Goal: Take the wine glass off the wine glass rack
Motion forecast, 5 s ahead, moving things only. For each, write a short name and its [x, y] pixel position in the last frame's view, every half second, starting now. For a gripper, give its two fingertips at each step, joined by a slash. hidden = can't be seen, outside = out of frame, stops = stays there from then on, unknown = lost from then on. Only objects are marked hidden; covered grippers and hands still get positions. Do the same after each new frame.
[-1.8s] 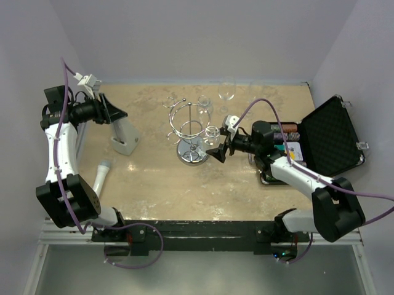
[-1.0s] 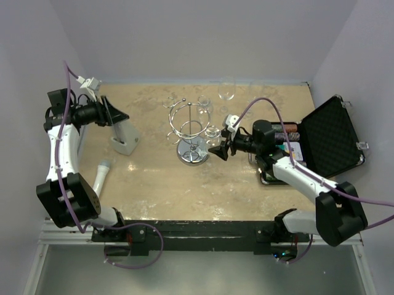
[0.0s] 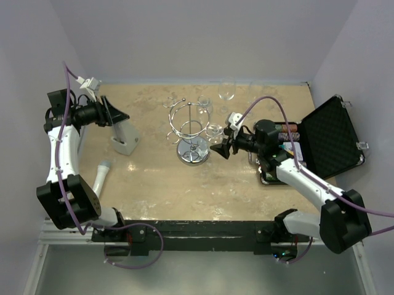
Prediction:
clear wine glass: [214, 135] [218, 133] [236, 122] [238, 81] [230, 74] [228, 73] [229, 73] [229, 71] [230, 74] stops
robot's left gripper: [122, 115]/[129, 116] [122, 112]/[129, 113] [116, 99]/[125, 102] [167, 69]/[175, 84] [202, 82]/[204, 90] [210, 76]/[214, 85] [214, 69]/[218, 77] [207, 80]/[211, 89] [218, 79]/[221, 88] [218, 76]/[222, 84] [221, 79]/[221, 79]
robot's right gripper: [211, 146]/[218, 132] [214, 147]/[222, 133] [230, 135]/[241, 123] [231, 84]/[242, 79] [227, 74]/[231, 78] [227, 73]/[230, 78] [227, 73]/[230, 78] [227, 72]/[231, 77] [228, 75]/[231, 80] [227, 77]/[230, 83] [227, 77]/[230, 84]

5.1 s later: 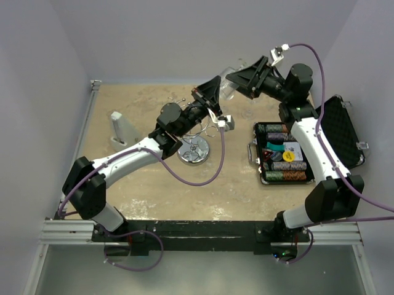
clear wine glass: [231, 77] [226, 68] [203, 36] [136, 61] [139, 95] [140, 104] [138, 106] stops
robot's left gripper: [221, 78]/[221, 79] [219, 72]/[219, 72] [193, 38]/[194, 38] [136, 56]/[137, 56] [135, 95]/[135, 95] [136, 104]/[136, 104] [134, 107]/[134, 107] [132, 104]/[134, 105] [128, 95]/[136, 102] [121, 85]/[135, 97] [130, 85]/[148, 96]
robot's right gripper: [227, 77]/[230, 84] [227, 75]/[235, 79] [240, 73]/[250, 75] [238, 78]/[248, 81] [238, 81]/[247, 84] [239, 82]/[249, 85] [240, 82]/[250, 85] [240, 82]/[250, 85] [241, 81]/[251, 85] [241, 84]/[253, 85] [244, 97]/[260, 85]

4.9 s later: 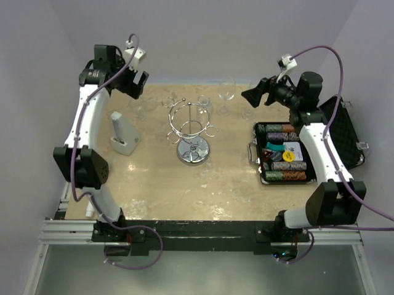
clear wine glass: [204, 107] [204, 107] [204, 107] [204, 107] [204, 107] [204, 107] [204, 106] [204, 105] [205, 101] [206, 98] [210, 94]
robot's left gripper: [124, 80]/[142, 92] [138, 85]/[156, 98] [133, 74]/[152, 87] [133, 70]/[152, 83] [133, 70]/[152, 83] [133, 70]/[152, 84] [133, 70]/[152, 84] [135, 71]/[153, 85] stops
robot's right gripper: [242, 93]/[258, 85] [237, 116]/[248, 99] [215, 125]/[221, 108] [206, 119]/[212, 102] [200, 120]/[205, 102] [200, 118]/[205, 102] [200, 120]/[204, 107] [200, 119]/[204, 107] [201, 115]/[206, 102] [202, 110]/[209, 98] [202, 106]/[210, 95]

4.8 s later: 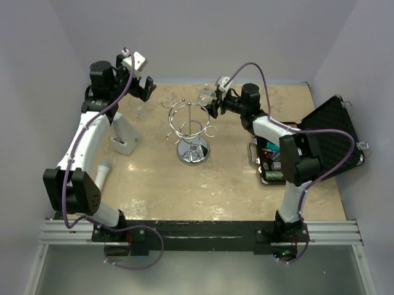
clear wine glass: [207, 96] [213, 92] [220, 86] [226, 75] [219, 72] [216, 72] [216, 73] [217, 72] [218, 73] [218, 73] [220, 68]
robot's left gripper: [138, 71]/[156, 85] [137, 65]/[155, 80] [148, 61]/[164, 80] [166, 60]/[181, 84] [184, 68]/[195, 90] [195, 71]/[205, 88] [201, 73]/[211, 85] [200, 74]/[209, 83] [204, 80]/[206, 82] [205, 79]/[205, 80] [207, 69]/[208, 70]
robot's right gripper: [202, 107]/[209, 95] [204, 105]/[212, 94] [214, 97]/[225, 86] [217, 86]/[228, 76] [210, 86]/[215, 76] [209, 86]/[212, 77] [208, 88]/[211, 79] [209, 87]/[212, 78] [209, 86]/[211, 79] [209, 86]/[211, 80] [213, 79]/[219, 71]

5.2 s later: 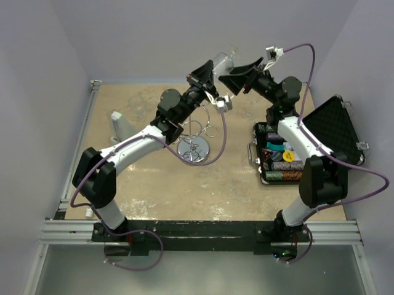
clear wine glass: [223, 62] [179, 42] [157, 43] [144, 85] [144, 112] [149, 109] [146, 101] [145, 109] [145, 112] [142, 112] [144, 122]
robot's left gripper: [210, 61]/[210, 61] [175, 52]/[176, 52] [137, 35]/[137, 36] [130, 83]/[131, 84] [138, 111]/[139, 112] [149, 105]/[149, 106] [147, 93]/[148, 94] [143, 105]/[143, 105] [144, 106]/[145, 107] [140, 106]/[140, 107] [138, 117]/[139, 118]
robot's right gripper: [219, 77]/[227, 69] [220, 83]/[228, 72] [221, 84]/[231, 74] [223, 76]/[236, 68] [223, 77]/[236, 71] [223, 78]/[236, 72] [223, 80]/[236, 74] [223, 80]/[236, 75] stops

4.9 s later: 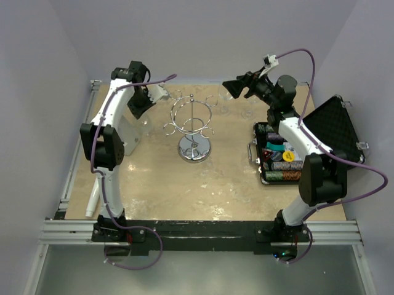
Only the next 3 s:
robot's left gripper: [138, 117]/[139, 118] [139, 118]/[139, 119] [140, 119]/[140, 119] [139, 118]/[140, 119] [138, 116]/[141, 120] [137, 112]/[141, 119] [134, 96]/[142, 110]

